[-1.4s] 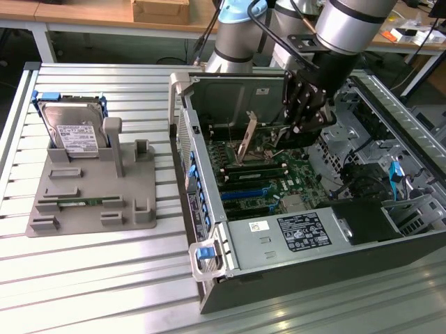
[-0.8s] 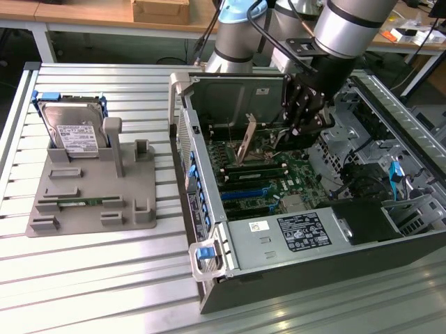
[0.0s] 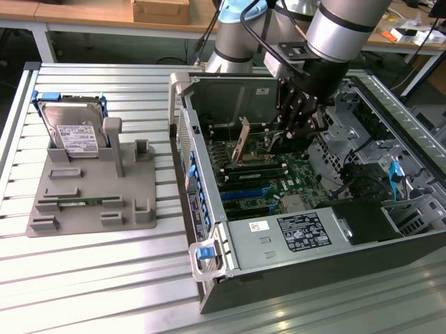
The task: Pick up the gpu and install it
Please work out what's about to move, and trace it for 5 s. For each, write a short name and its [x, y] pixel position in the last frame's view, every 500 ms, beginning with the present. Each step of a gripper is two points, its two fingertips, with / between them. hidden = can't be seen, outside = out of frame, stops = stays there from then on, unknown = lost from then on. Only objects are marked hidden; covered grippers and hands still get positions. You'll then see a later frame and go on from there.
graphics card: [272, 142] [271, 147] [270, 152] [268, 157] [266, 163] [263, 168] [257, 171] [252, 174] [248, 176] stops
gripper: [279, 136]/[283, 143] [277, 140]/[281, 146] [277, 145]/[281, 151] [276, 151]/[280, 158] [273, 157]/[276, 164] [269, 163]/[272, 170] [262, 166]/[266, 174] [256, 170]/[259, 177] [253, 172]/[256, 179] stops

